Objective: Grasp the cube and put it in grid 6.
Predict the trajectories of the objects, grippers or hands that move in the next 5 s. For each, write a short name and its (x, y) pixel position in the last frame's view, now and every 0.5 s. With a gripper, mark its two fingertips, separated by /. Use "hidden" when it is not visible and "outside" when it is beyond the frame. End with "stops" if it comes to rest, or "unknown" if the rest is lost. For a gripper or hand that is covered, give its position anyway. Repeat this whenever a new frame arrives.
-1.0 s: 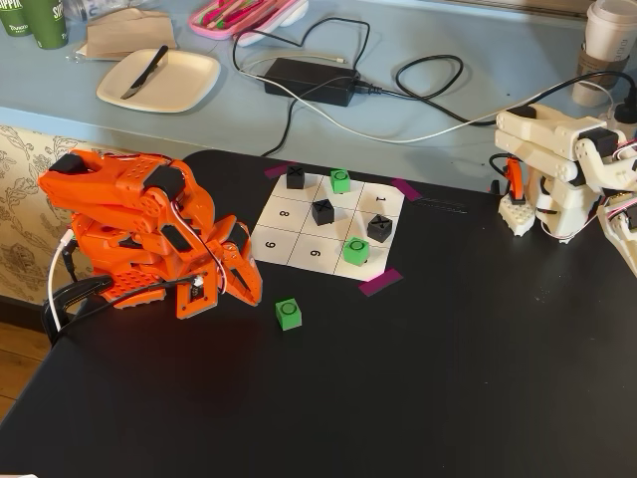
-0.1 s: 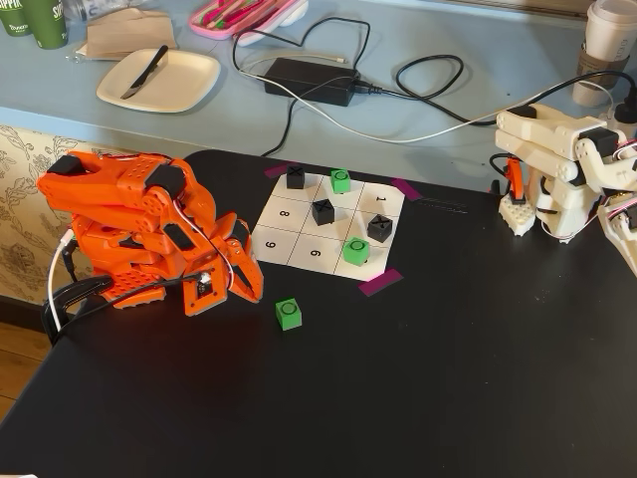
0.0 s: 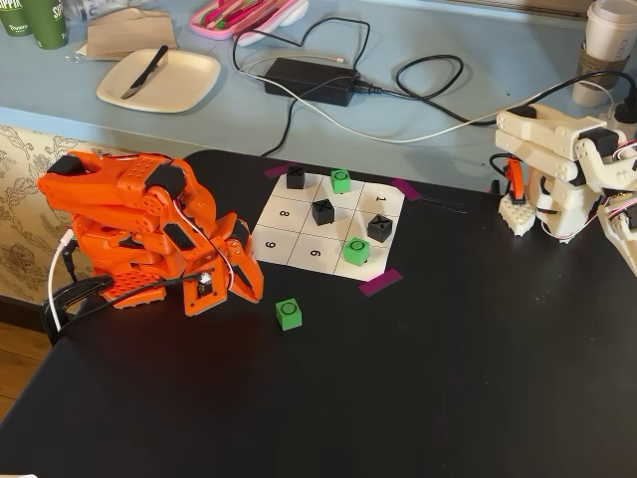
orange gripper: (256, 303)/(261, 298) (253, 297)/(259, 292) (257, 263)/(264, 257) (269, 264)/(277, 259) (282, 266)/(291, 261) (276, 265)/(286, 260) (270, 265)/(281, 258) (269, 266)/(282, 258) (277, 287)/(294, 277) (276, 301)/(304, 291) (275, 306)/(307, 295)

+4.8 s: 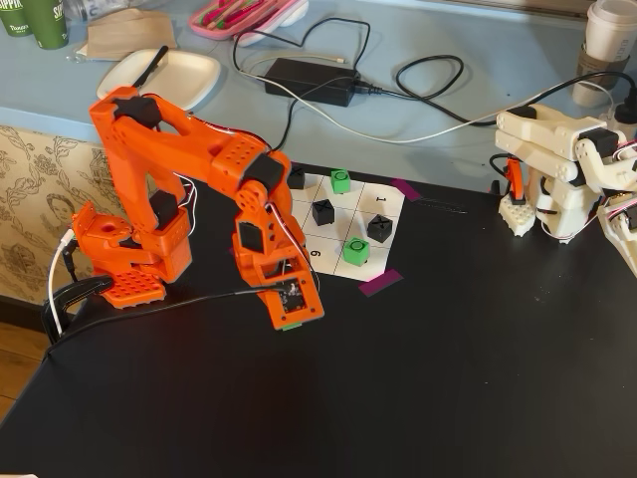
green cube with circle mark: (289, 314) hidden hidden hidden hidden (291, 307) (303, 266) (317, 224) (308, 241) (306, 246) (305, 250)
orange gripper: (276, 306)/(308, 295) (274, 307)/(307, 296) (275, 306)/(307, 298) (274, 307)/(306, 300) (277, 314)/(302, 308) (281, 312)/(302, 306) (291, 270)/(313, 262) (304, 228)/(326, 216) (295, 245)/(317, 234) (303, 232)/(326, 220) (306, 230)/(328, 218)

